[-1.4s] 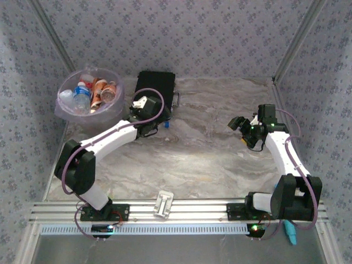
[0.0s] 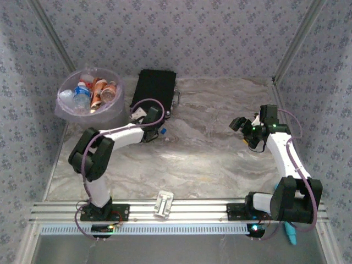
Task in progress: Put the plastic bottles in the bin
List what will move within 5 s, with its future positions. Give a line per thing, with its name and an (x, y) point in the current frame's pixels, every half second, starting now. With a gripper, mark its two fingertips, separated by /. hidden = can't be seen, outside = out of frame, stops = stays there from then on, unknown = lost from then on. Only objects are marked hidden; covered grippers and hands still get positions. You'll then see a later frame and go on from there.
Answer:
clear plastic bottle with blue cap and label: (150, 124) (153, 88) (103, 74) (92, 80) (94, 86) (93, 88) (92, 91) (93, 85) (94, 76) (95, 70) (95, 70)
translucent bin with purple liner: (93, 104) (93, 104) (93, 104) (93, 104) (93, 104) (93, 104) (93, 104) (93, 100) (94, 93) (95, 87) (95, 87)
robot's left gripper: (149, 127)/(156, 119) (157, 94)/(168, 90) (93, 75)/(105, 71) (87, 89)/(97, 86) (81, 92)/(102, 87) (69, 100)/(92, 94) (86, 144)/(102, 134) (92, 135)/(107, 127) (96, 125)/(111, 119) (94, 116)/(112, 112) (100, 123)/(119, 121)
robot's right gripper: (232, 127)/(243, 139) (231, 126)/(242, 138) (230, 126)/(241, 137) (229, 126)/(240, 138) (226, 125)/(237, 136) (224, 124)/(236, 136) (224, 124)/(235, 135) (224, 123)/(235, 133) (223, 121)/(236, 131) (229, 116)/(247, 122) (239, 124)/(258, 125)

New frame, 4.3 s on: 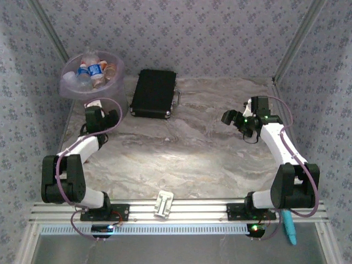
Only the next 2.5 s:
robot's left gripper: (97, 118)/(112, 113) (99, 121)/(118, 119) (98, 126)/(117, 124) stops
robot's right gripper: (224, 120)/(238, 128) (238, 120)/(258, 122) (238, 125)/(257, 127) (235, 126)/(254, 127) stops

